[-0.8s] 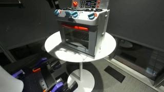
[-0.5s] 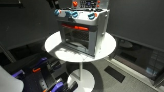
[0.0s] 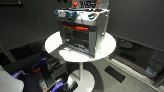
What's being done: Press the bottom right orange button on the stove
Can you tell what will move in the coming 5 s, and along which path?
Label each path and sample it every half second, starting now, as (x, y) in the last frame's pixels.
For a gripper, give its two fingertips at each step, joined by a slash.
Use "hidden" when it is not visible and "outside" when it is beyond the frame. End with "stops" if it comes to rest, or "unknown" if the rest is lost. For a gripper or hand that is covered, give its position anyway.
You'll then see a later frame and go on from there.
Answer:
black robot gripper: (59, 2)/(66, 2) outside outside (95, 3)/(101, 3) (96, 4)/(102, 5) stops

